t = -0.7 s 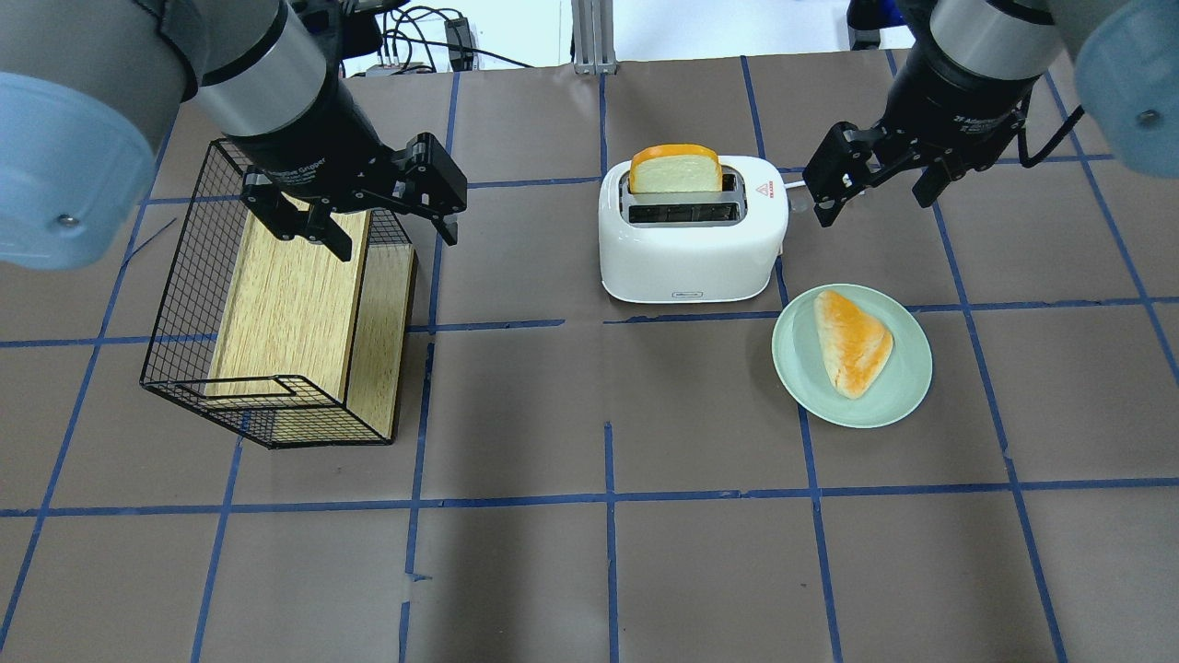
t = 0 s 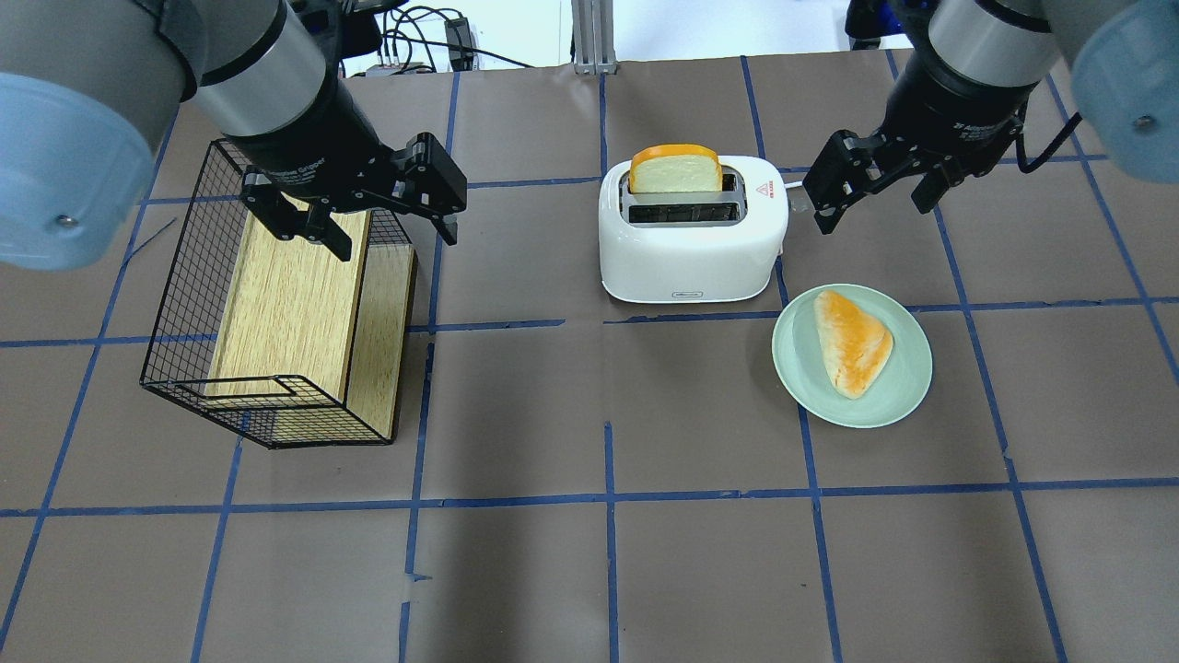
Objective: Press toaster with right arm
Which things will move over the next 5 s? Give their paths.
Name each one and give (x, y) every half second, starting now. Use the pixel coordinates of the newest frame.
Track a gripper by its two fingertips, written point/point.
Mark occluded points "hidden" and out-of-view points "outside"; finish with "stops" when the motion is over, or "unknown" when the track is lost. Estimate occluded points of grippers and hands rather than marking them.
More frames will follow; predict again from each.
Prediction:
toaster lever: (798, 203) (798, 203) (798, 203) (798, 203) (798, 203) (798, 203) (797, 207) (797, 213) (796, 219) (794, 227) (796, 214)
right gripper: (823, 230)/(923, 210) (823, 236)/(918, 211) (829, 237)/(895, 219) (854, 216)/(865, 219) (844, 187)/(864, 188) (814, 197)/(834, 199) (805, 207)/(825, 209) (802, 215)/(822, 217) (799, 223)/(820, 225) (798, 233)/(818, 235) (805, 215)/(825, 215)

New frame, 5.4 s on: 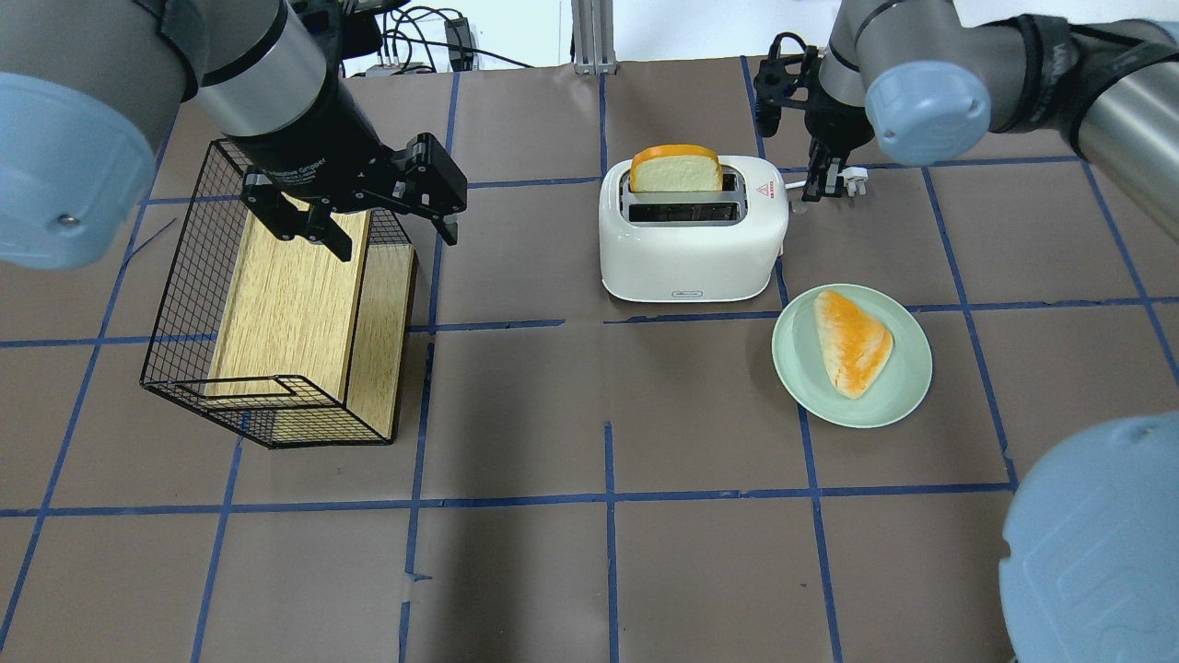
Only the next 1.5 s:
right gripper: (811, 199)/(831, 197) (837, 172)/(866, 168) (854, 192)/(964, 170) (853, 232)/(975, 227)

